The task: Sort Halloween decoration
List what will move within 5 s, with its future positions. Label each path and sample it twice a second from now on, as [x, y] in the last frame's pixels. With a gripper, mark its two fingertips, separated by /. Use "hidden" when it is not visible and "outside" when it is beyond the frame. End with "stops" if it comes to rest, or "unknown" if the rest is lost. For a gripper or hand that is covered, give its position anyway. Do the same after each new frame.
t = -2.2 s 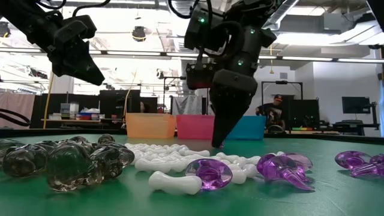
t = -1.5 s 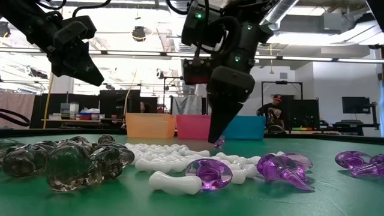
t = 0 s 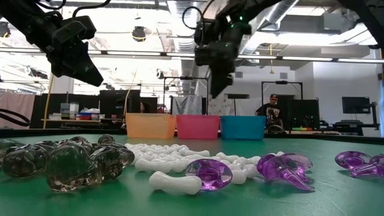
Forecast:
translucent purple witch hat: [353, 160] [353, 160] [353, 160] [353, 160] [353, 160] [308, 154] [253, 148] [242, 146] [242, 146] [225, 144] [195, 142]
translucent purple witch hat: [371, 167] [371, 167] [371, 167] [371, 168] [371, 168] [357, 177] [354, 179] stops
robot's right gripper: [211, 94]/[213, 98] [324, 85]/[311, 97] [332, 116]/[321, 122] [346, 147]/[336, 152] [355, 165]/[349, 166] [307, 158]/[307, 158] [254, 130]/[254, 130] [241, 111]/[237, 117] [232, 139]/[231, 142] [246, 156]/[246, 155] [242, 151]/[242, 150]

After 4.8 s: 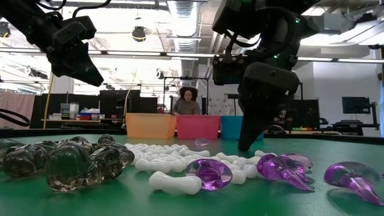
translucent purple witch hat: [202, 142] [185, 141] [185, 141] [184, 140] [182, 130] hidden hidden hidden hidden hidden hidden
robot's right gripper: [245, 154]/[245, 154] [196, 110]/[197, 110] [178, 123]/[181, 122] [185, 147]/[187, 146] [186, 139]/[186, 139] [191, 97]/[191, 97] [200, 103]/[204, 104] [253, 79]/[251, 89] outside/[378, 71] outside outside

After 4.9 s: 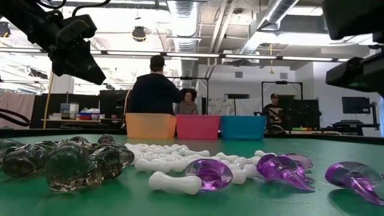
translucent purple witch hat: hidden [379, 166] [379, 166] [336, 143] [257, 110] hidden hidden hidden hidden hidden hidden
robot's right gripper: outside outside/[380, 161] outside [354, 156]/[354, 156] [246, 98]/[246, 98] [200, 92]/[200, 92] [200, 97]/[205, 98] [289, 77]/[282, 92] [357, 129]/[355, 138] [377, 157]/[381, 165] [383, 160]/outside

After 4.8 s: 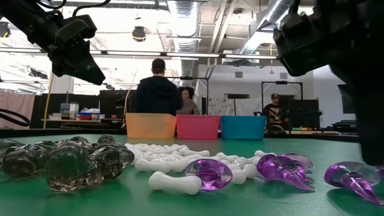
translucent purple witch hat: [379, 166] [378, 165] [377, 163] [377, 163] [374, 162] [369, 160] [334, 159] [301, 158] [301, 158] [304, 158] [307, 157]
robot's right gripper: [378, 159]/[380, 164] [369, 162]/[369, 162] [314, 137]/[315, 138] outside outside outside [331, 145]/[331, 145] [244, 103]/[245, 103] [313, 79]/[293, 85] [328, 128]/[301, 129] [325, 162]/[303, 158]

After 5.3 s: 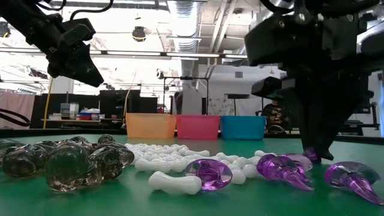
translucent purple witch hat: [310, 157] [269, 133] [228, 110] [195, 91] [198, 92] [199, 92] [197, 91] [195, 91] [194, 90] [193, 90] hidden
robot's left gripper: [98, 84]/[102, 81] [98, 83]/[102, 81] [98, 83]/[102, 81] [98, 83]/[102, 81] [98, 83]/[102, 81] [98, 83]/[101, 81] [110, 70]/[114, 67] [148, 63]/[152, 59] [183, 86]/[187, 84] [186, 90]/[188, 89] [182, 97]/[184, 96]
robot's right gripper: [315, 161]/[315, 161] [285, 146]/[284, 146] [214, 111]/[214, 111] [201, 92]/[201, 92] [197, 91]/[199, 91] [201, 93]/[203, 93] [202, 94]/[204, 93] [196, 91]/[199, 90] [197, 91]/[200, 90] [195, 90]/[198, 89] [197, 91]/[201, 91]

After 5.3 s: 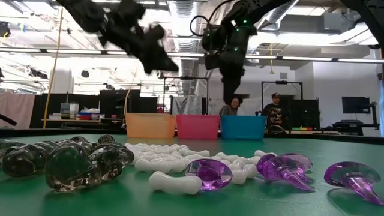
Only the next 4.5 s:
translucent purple witch hat: hidden hidden hidden hidden hidden hidden hidden hidden [264, 79] [205, 82]
robot's left gripper: [177, 74]/[178, 72] [135, 13]/[135, 13] [113, 10]/[113, 10] [116, 14]/[116, 14] [123, 21]/[123, 21] stops
robot's right gripper: [225, 97]/[225, 101] [259, 19]/[258, 30] [286, 22]/[283, 41] [381, 49]/[360, 81] outside outside outside [383, 117]/[382, 117] [245, 84]/[245, 84] [199, 83]/[199, 83]

